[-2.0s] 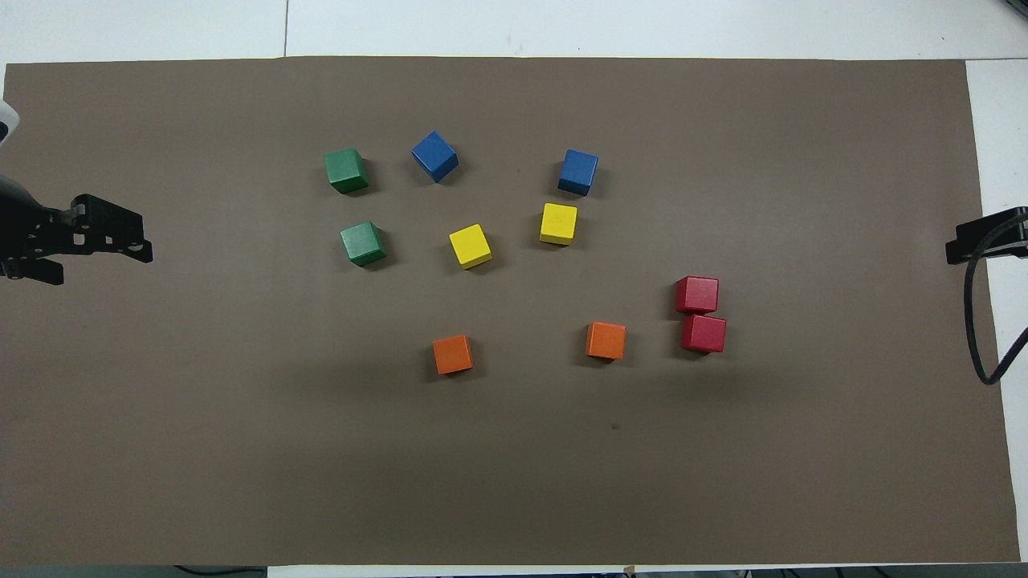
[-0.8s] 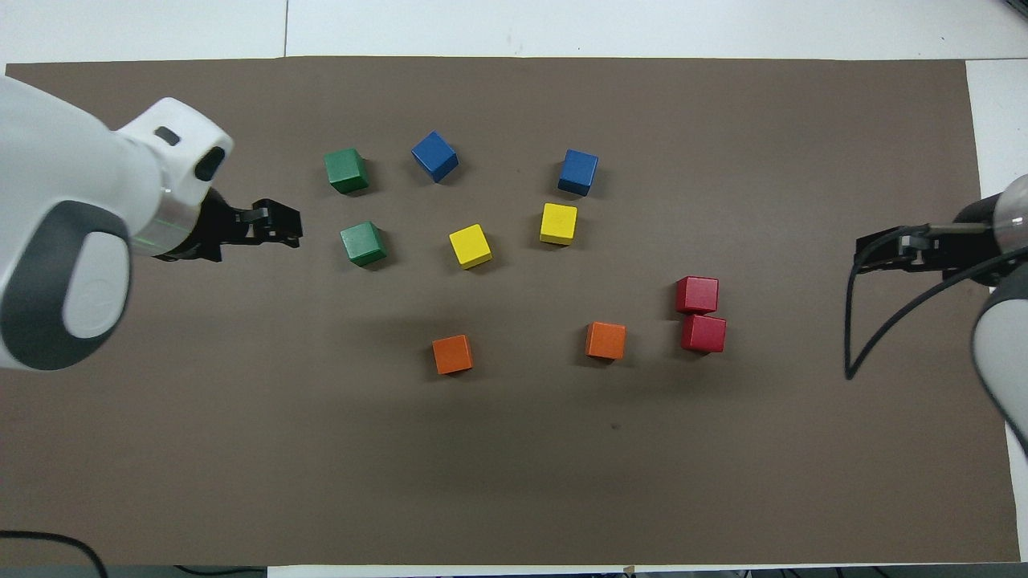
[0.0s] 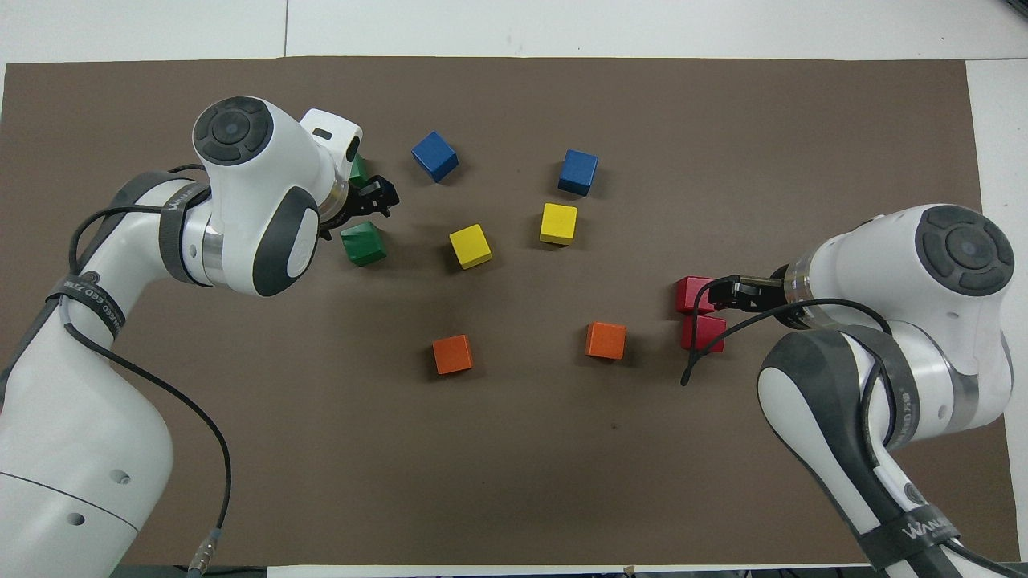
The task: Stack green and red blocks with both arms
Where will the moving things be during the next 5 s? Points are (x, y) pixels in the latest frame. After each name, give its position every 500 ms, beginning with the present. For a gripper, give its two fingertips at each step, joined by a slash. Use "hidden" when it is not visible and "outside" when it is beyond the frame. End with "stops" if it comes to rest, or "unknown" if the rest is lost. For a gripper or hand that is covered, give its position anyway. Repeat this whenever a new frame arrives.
green block: (363, 244) (363, 244) (365, 247) (356, 247) (279, 233) (151, 247) stops
red block: (704, 334) (704, 334) (704, 334) (704, 334) (703, 334) (700, 331) (798, 318) (883, 288) (872, 287) (858, 297) (852, 296)
robot's left gripper: (381, 208)/(328, 231) (384, 221)/(334, 246) (384, 230)/(346, 250) (379, 234)/(351, 249) (285, 220)/(253, 231) (171, 244)/(138, 250) (168, 249)/(136, 252) (176, 248)/(125, 253) (236, 180)/(174, 192) (355, 168)/(300, 185) (361, 161)/(310, 178)
robot's right gripper: (784, 314)/(720, 302) (763, 325)/(703, 310) (747, 329)/(689, 313) (737, 332)/(681, 317) (734, 336)/(679, 322) (712, 339)/(680, 332) (851, 317)/(814, 318) (903, 282)/(867, 287) (890, 282)/(857, 287) (875, 297)/(842, 302) (869, 293)/(837, 298)

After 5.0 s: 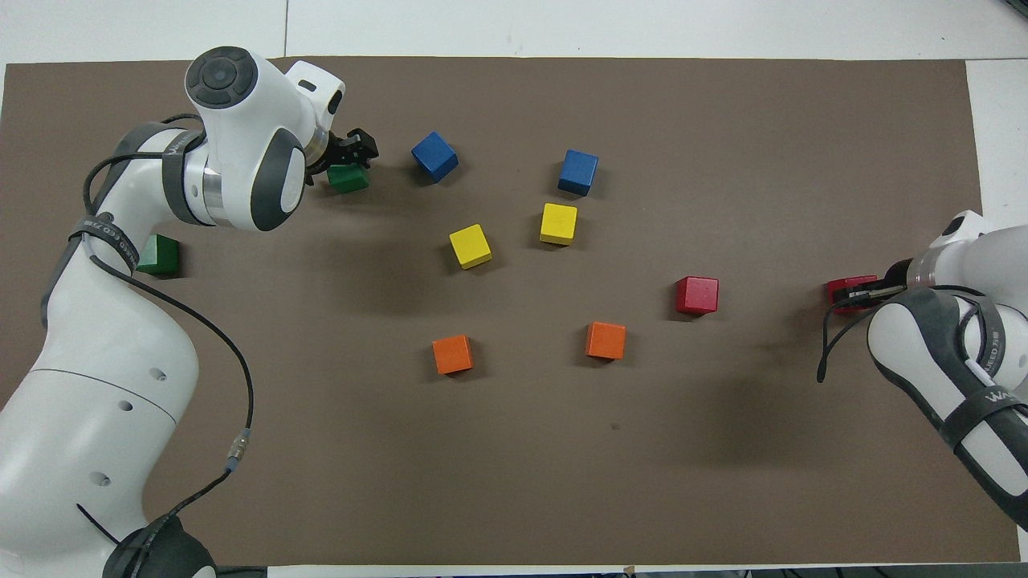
green block: (345, 169) (345, 173) (304, 170) (150, 208) (117, 240) (121, 248) (116, 242) (123, 242) stops
red block: (697, 294) (697, 294) (697, 294) (697, 294) (697, 294) (697, 294) (697, 294) (696, 295) (710, 298) (784, 293) (852, 287)
robot's left gripper: (362, 160)/(311, 177) (363, 169)/(333, 178) (321, 165)/(289, 175) (140, 206)/(102, 209) (156, 250)/(122, 250) (148, 256)/(114, 257) (143, 247)/(110, 246) (148, 246)/(114, 245) (150, 249)/(116, 248) (162, 253)/(106, 251) (147, 241)/(87, 239)
robot's right gripper: (868, 293)/(836, 297) (879, 293)/(828, 300) (918, 280)/(854, 286) (798, 274)/(731, 266) (766, 294)/(705, 278) (736, 301)/(678, 286) (727, 298)/(672, 285) (717, 298)/(676, 289) (723, 303)/(690, 296) (847, 288)/(810, 288) (913, 284)/(875, 287)

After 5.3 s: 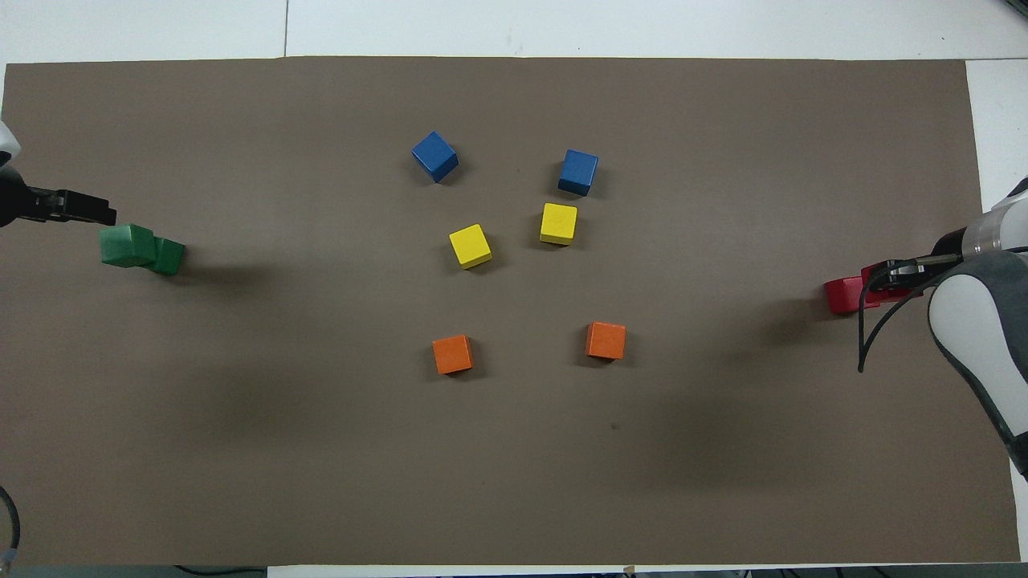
robot's left gripper: (106, 217)/(41, 214) (103, 197)/(29, 211) (93, 232)/(12, 247) (112, 252)/(29, 264) (98, 264)/(12, 277) stops
robot's right gripper: (910, 280)/(873, 283) (901, 278)/(865, 280) (896, 280)/(861, 283) (895, 285)/(861, 289) (889, 285)/(855, 289) (886, 287)/(852, 291) (888, 288)/(854, 292) (900, 285)/(848, 291) (909, 285)/(848, 292) (958, 268)/(884, 278) outside/(954, 290)

